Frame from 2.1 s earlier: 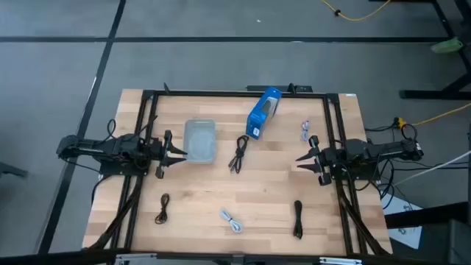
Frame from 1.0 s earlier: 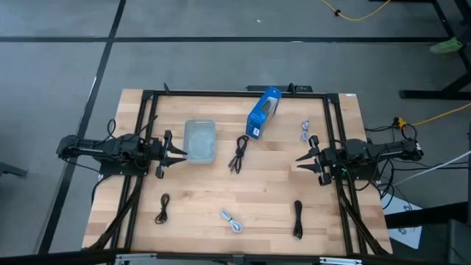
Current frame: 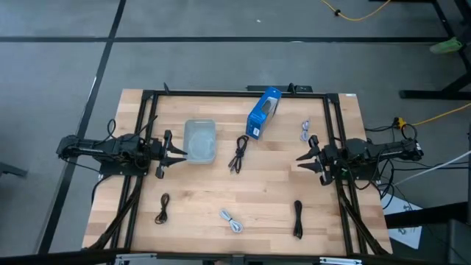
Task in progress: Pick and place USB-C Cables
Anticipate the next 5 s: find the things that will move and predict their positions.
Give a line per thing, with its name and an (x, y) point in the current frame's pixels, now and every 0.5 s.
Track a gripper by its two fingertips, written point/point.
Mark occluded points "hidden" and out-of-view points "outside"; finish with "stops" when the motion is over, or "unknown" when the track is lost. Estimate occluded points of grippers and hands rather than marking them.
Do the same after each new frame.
small coiled black cable: (163, 209) (163, 209) (163, 209) (163, 209) (163, 209) (163, 209) (163, 209) (163, 209) hidden hidden (200, 138)
robot's left gripper: (188, 155)/(187, 159) (176, 132)/(176, 137) (185, 138)/(184, 142) (210, 135)/(210, 140) (199, 168)/(200, 172) (164, 196)/(168, 198) (164, 209)/(168, 211) (163, 212)/(168, 214) (184, 187)/(185, 188) (197, 150)/(198, 150) (197, 136)/(201, 138)
robot's right gripper: (299, 165)/(297, 160) (325, 145)/(323, 140) (297, 128)/(299, 123) (288, 115)/(291, 112) (288, 124)/(290, 121) stops

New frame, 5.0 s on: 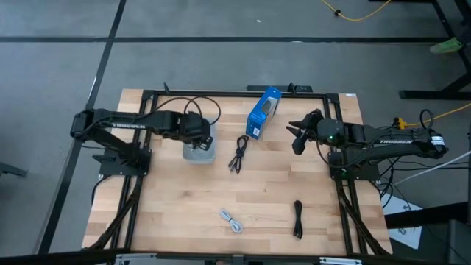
robot's left gripper: (197, 136)/(201, 138) (201, 135)/(205, 137) (201, 135)/(205, 137) (201, 135)/(205, 137) (200, 129)/(204, 132) (203, 142)/(206, 146) (203, 153)/(206, 157) stops
robot's right gripper: (287, 127)/(289, 124) (288, 130)/(290, 127) (288, 131)/(290, 128) (290, 134)/(293, 131) (296, 130)/(299, 128) (291, 130)/(294, 128) (303, 127)/(306, 126) (302, 131)/(306, 130) (304, 133)/(307, 132) (309, 137)/(311, 136) (312, 137)/(312, 137)

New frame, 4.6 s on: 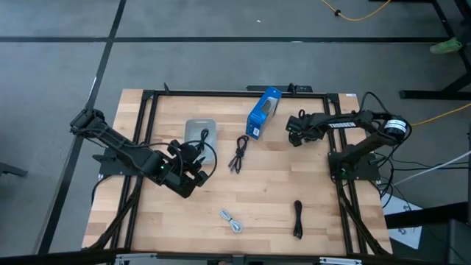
small coiled white cable: hidden hidden hidden (277, 153) (249, 151) (217, 145) (201, 146) (198, 149) (198, 154) stops
robot's right gripper: (310, 137)/(311, 137) (310, 135)/(310, 135) (297, 143)/(297, 143) (279, 160)/(279, 160) (253, 158)/(253, 158) (219, 152)/(219, 152) (200, 145)/(200, 143) (198, 141)/(198, 138) (230, 148)/(230, 146) (275, 175)/(276, 171) (294, 210)/(297, 207)

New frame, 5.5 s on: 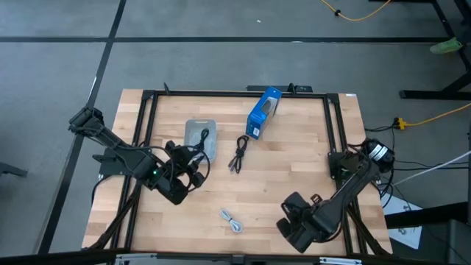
long bundled black cable: hidden hidden (298, 219) (298, 219) (295, 212) (282, 190) (260, 170) (234, 156) (208, 142) (201, 138) (194, 144)
robot's right gripper: (292, 213)/(295, 211) (299, 216)/(303, 215) (298, 218)/(302, 217) (298, 218)/(302, 218) (299, 213)/(301, 212) (278, 188)/(280, 187) (248, 184)/(249, 183) (234, 169)/(235, 168) (211, 140)/(211, 138) (200, 136)/(200, 135) (197, 135)/(199, 132)

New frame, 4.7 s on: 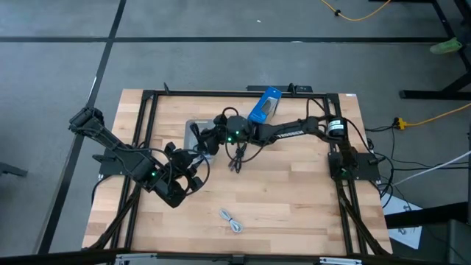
long bundled black cable: (199, 140) (191, 146) stops
robot's left gripper: (201, 155)/(204, 159) (201, 156)/(204, 160) (200, 163)/(203, 168) (202, 160)/(205, 165) (209, 155)/(212, 159) (239, 149)/(242, 153) (238, 159)/(240, 163) (230, 205)/(228, 211) (233, 220)/(230, 224) (223, 217)/(220, 221) (223, 211)/(222, 212)
robot's right gripper: (198, 136)/(200, 133) (196, 144)/(197, 141) (236, 165)/(238, 161) (295, 170)/(299, 166) (305, 158)/(308, 156) (305, 155)/(308, 154) (306, 156)/(308, 154) (306, 156)/(308, 155) (305, 161)/(308, 160) stops

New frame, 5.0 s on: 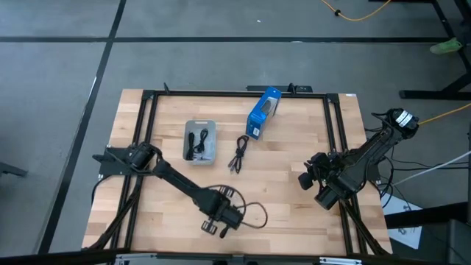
looped black cable with silver plugs: (238, 154) (238, 154) (238, 154) (238, 154) (238, 154) (238, 154) (238, 154) (238, 154) (241, 160) (246, 176) (243, 175)
robot's left gripper: (223, 211)/(222, 212) (222, 161)/(223, 163) (204, 121)/(206, 122) (201, 133)/(204, 136) (207, 136)/(210, 139) (238, 153)/(240, 157) (244, 159)/(247, 162) (239, 158)/(243, 160) (239, 164)/(243, 166) (238, 186)/(239, 187) (243, 192)/(243, 193)

